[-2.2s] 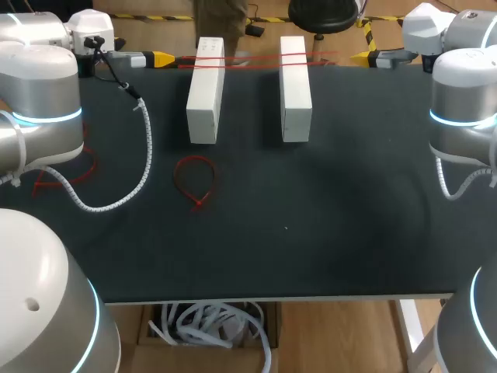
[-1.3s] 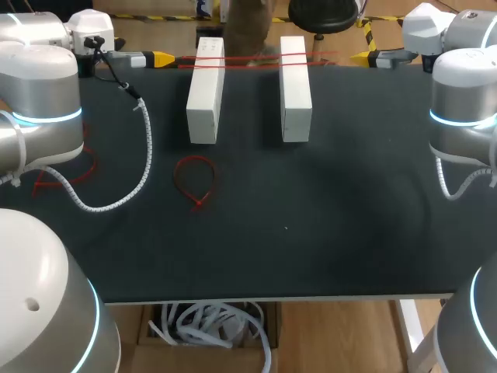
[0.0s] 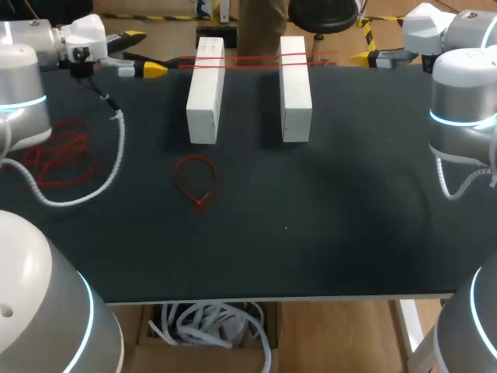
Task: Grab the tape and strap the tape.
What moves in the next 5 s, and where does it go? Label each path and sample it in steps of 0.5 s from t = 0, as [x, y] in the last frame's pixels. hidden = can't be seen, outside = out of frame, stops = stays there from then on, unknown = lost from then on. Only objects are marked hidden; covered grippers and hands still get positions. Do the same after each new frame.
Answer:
robot's left gripper: [156, 49] [161, 58] [161, 61] [164, 66] [164, 65] [166, 65] [170, 65] [174, 65] stops

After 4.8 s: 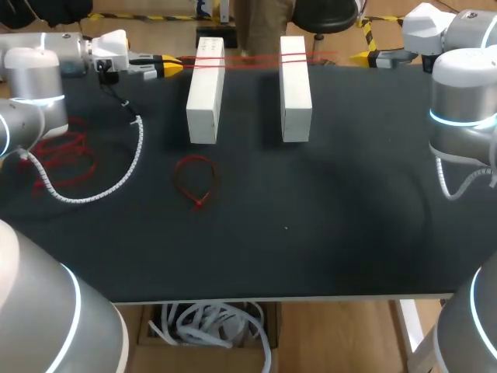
red zip tie: [256, 64] [256, 68] [253, 54] [251, 38] [256, 21] [258, 21] [268, 18] [279, 16] [294, 8] [304, 9] [312, 5]
robot's left gripper: [177, 64] [178, 63] [171, 42] [169, 22] [174, 11] [174, 9] [185, 1] outside outside outside outside

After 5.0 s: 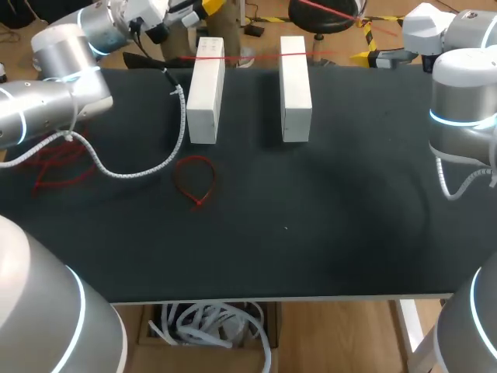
red zip tie: [312, 5] [309, 13] [316, 13] stops
robot's right gripper: [377, 40] [377, 40] [377, 40] [377, 40] [374, 27] [381, 39] [368, 40] [367, 35] [385, 38] [377, 31] [379, 38]

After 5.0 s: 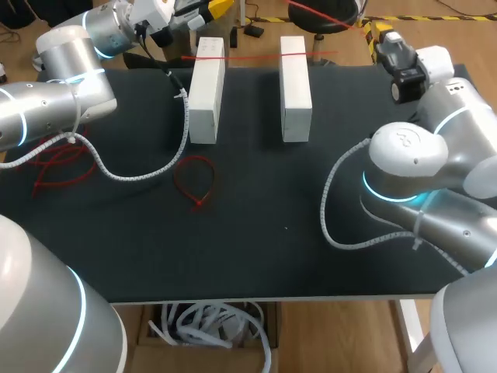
red zip tie: [318, 12] [318, 11] [317, 13] [318, 12] [318, 12] [323, 20] [322, 22] [320, 25] [317, 31] [315, 30] [311, 30]
robot's right gripper: [379, 38] [384, 41] [389, 42] [389, 41] [388, 41] [389, 40] [388, 39] stops

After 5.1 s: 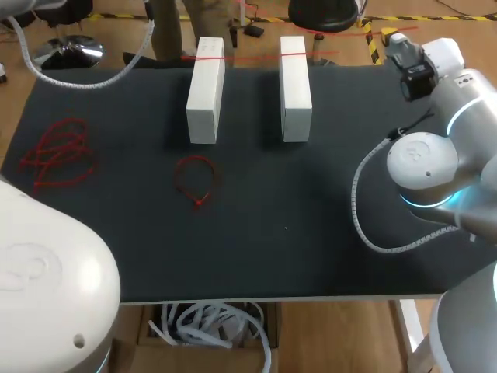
red zip tie: [310, 30] [312, 34] [313, 38] [315, 40] [317, 40] [323, 40] [322, 42] [322, 43] [323, 43] [324, 42] [326, 39]
robot's left gripper: outside outside outside outside outside outside outside [284, 0] outside outside outside

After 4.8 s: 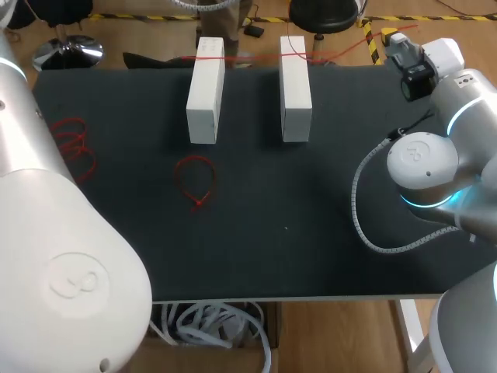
red zip tie: [324, 42] [330, 34] [335, 31] [337, 30] [339, 27] [337, 22] [334, 16] [332, 13] [329, 11] [326, 8] [324, 7]
robot's right gripper: [386, 36] [392, 24] [392, 19] [394, 16] [394, 17] [394, 7] outside outside outside outside outside

